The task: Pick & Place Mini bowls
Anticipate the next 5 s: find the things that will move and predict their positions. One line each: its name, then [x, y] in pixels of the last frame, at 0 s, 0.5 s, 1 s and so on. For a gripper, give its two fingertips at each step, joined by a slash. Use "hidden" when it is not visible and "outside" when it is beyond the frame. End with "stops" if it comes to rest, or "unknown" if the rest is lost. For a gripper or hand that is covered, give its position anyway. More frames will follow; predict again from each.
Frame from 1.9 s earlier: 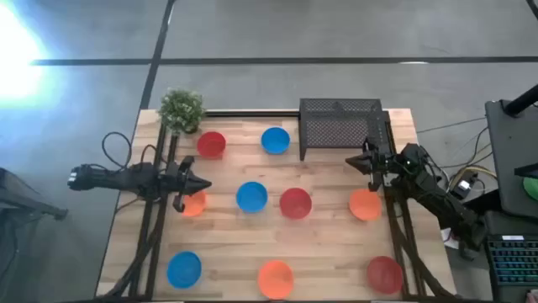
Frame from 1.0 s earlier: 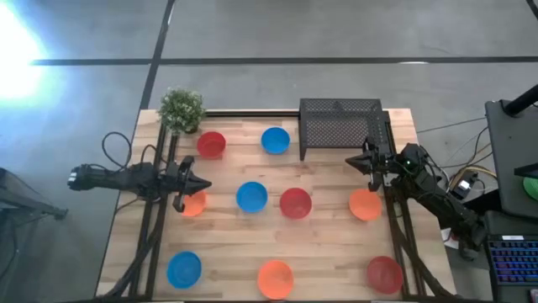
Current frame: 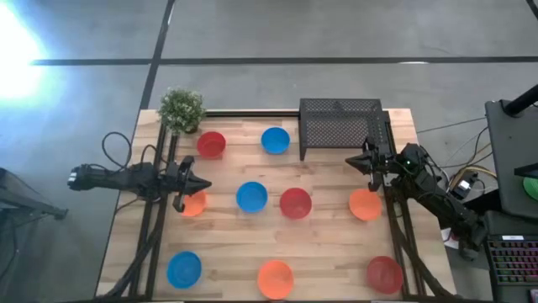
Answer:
robot's left gripper: [213, 186]/[213, 186] [213, 186]/[213, 186] [213, 186]/[213, 186] [213, 186]/[213, 186] [212, 184]/[212, 184] [211, 175]/[211, 175] [211, 157]/[211, 157] [212, 143]/[212, 143] [212, 142]/[212, 142] [205, 144]/[205, 144] [205, 142]/[205, 143]
robot's right gripper: [346, 160]/[346, 160] [346, 161]/[346, 161] [346, 161]/[346, 161] [346, 160]/[346, 160] [350, 159]/[350, 159] [369, 149]/[369, 148] [369, 133]/[369, 133] [370, 120]/[370, 120] [365, 124]/[365, 124] stops

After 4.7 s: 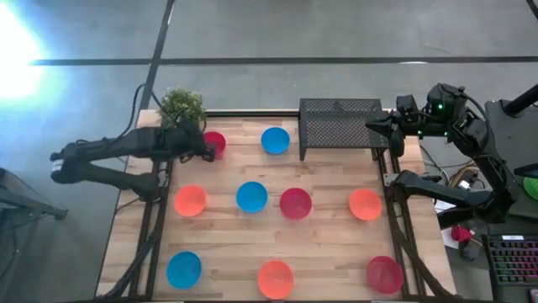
red mini bowl: [211, 145] [211, 145] [211, 145] [211, 145] [210, 145] [209, 146] [208, 146] hidden [252, 114] [264, 118] [274, 123]
robot's left gripper: [204, 141]/[204, 141] [205, 144]/[208, 146] [211, 147]/[216, 150] [217, 148]/[222, 150] [219, 151]/[223, 153] [219, 153]/[222, 155] [224, 152]/[224, 152] [243, 132]/[243, 132] [255, 133]/[255, 133] [261, 129]/[261, 129] [270, 137]/[270, 137]
robot's right gripper: [364, 125]/[364, 125] [364, 125]/[364, 125] [364, 125]/[364, 125] [364, 125]/[364, 125] [364, 125]/[364, 125] [364, 125]/[364, 125] [364, 125]/[364, 125] [363, 124]/[363, 124] [345, 120]/[345, 120] [324, 131]/[324, 131] [314, 129]/[314, 129]

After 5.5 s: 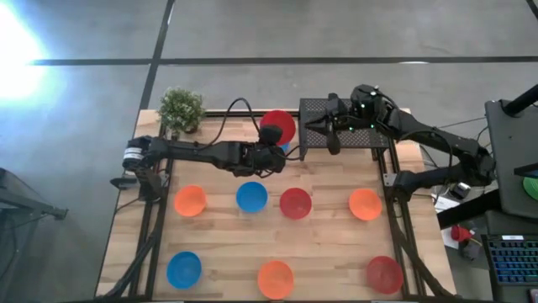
red mini bowl: [277, 127] [277, 126] [276, 126] [276, 125] [279, 124] [280, 127] [281, 128] [283, 126] [289, 121] [307, 109] [335, 111]
robot's left gripper: [272, 140]/[272, 140] [272, 139]/[272, 139] [271, 139]/[271, 139] [271, 138]/[271, 138] [274, 137]/[274, 137] [274, 141]/[274, 141] [274, 141]/[274, 141] [277, 137]/[276, 141] [281, 135]/[281, 142] [281, 135]/[282, 143] [269, 117]/[270, 120]
robot's right gripper: [305, 126]/[305, 124] [294, 125]/[295, 118] [288, 123]/[289, 117] [289, 120]/[291, 116] [291, 121]/[293, 117] [292, 124]/[295, 123] [291, 125]/[291, 125] [292, 124]/[292, 124] [297, 115]/[297, 115] [317, 105]/[318, 105] [350, 107]/[350, 107]

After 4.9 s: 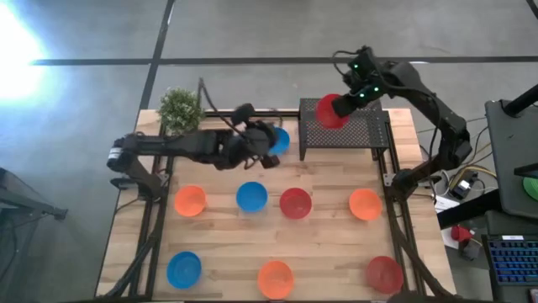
red mini bowl: [333, 111] [346, 112] [358, 114] [366, 124] [367, 127] [370, 122] stops
robot's left gripper: [272, 121]/[274, 126] [265, 113]/[265, 113] [265, 113]/[265, 113] [265, 113]/[265, 113] [266, 114]/[266, 114] [267, 116]/[267, 116] [267, 116]/[267, 116] [267, 116]/[267, 116] [267, 116]/[267, 116] [264, 117]/[264, 117] [246, 115]/[246, 115]
robot's right gripper: [344, 107]/[344, 107] [364, 110]/[364, 110] [369, 111]/[369, 111] [377, 121]/[377, 121] [379, 127]/[379, 127] [383, 124]/[384, 124] [388, 122]/[388, 122] [386, 125]/[386, 125] [383, 122]/[389, 123] [385, 122]/[390, 122] [397, 110]/[400, 110]

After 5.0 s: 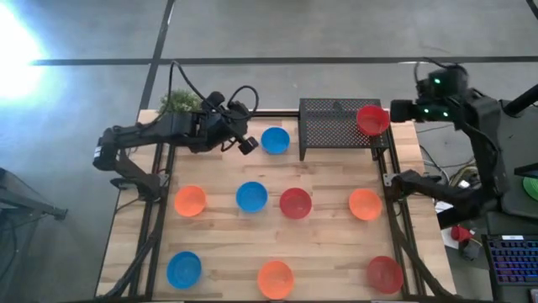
blue mini bowl: [275, 141] [275, 141] [275, 141] [275, 141] [275, 141] [275, 141] [275, 141] [273, 142] [271, 143] [269, 124] [272, 99]
robot's left gripper: [246, 115]/[246, 115] [242, 115]/[242, 115] [242, 114]/[242, 114] [243, 114]/[245, 116] [253, 126]/[258, 129] [254, 134]/[259, 136] [258, 138]/[262, 140] [258, 142]/[262, 144] [259, 145]/[259, 145] [254, 115]/[254, 115] [262, 86]/[262, 86]
robot's right gripper: [397, 110]/[400, 110] [405, 112]/[405, 112] [407, 113]/[407, 113] [406, 111]/[406, 111] [406, 111]/[406, 111] [406, 111]/[406, 111] [406, 112]/[406, 112] [406, 112]/[406, 112] [406, 112]/[406, 112] [393, 101]/[393, 101] [376, 90]/[376, 90]

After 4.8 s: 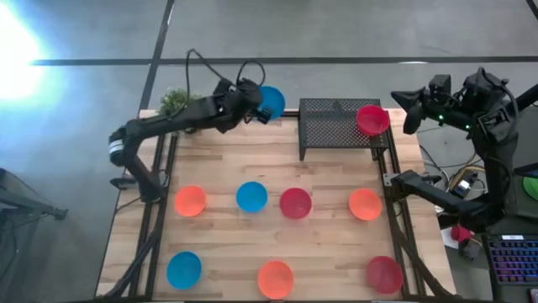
blue mini bowl: [268, 103] [278, 94] [285, 100] [285, 102] [286, 103] [286, 103] [287, 104] [288, 107] [290, 111] [292, 112] [296, 111]
robot's left gripper: [254, 92]/[254, 92] [265, 82]/[265, 82] [273, 86]/[273, 86] [274, 89]/[274, 89] [274, 90]/[274, 90] [275, 91]/[275, 91] [275, 93]/[275, 93] [277, 96]/[277, 96] [279, 102]/[279, 102] stops
robot's right gripper: [389, 93]/[389, 93] [347, 100]/[347, 100] [322, 111]/[322, 111] [312, 109]/[312, 109] [309, 107]/[310, 102] [301, 108]/[302, 102] [300, 100]/[303, 95] [296, 101]/[299, 96] [299, 98]/[302, 94] stops

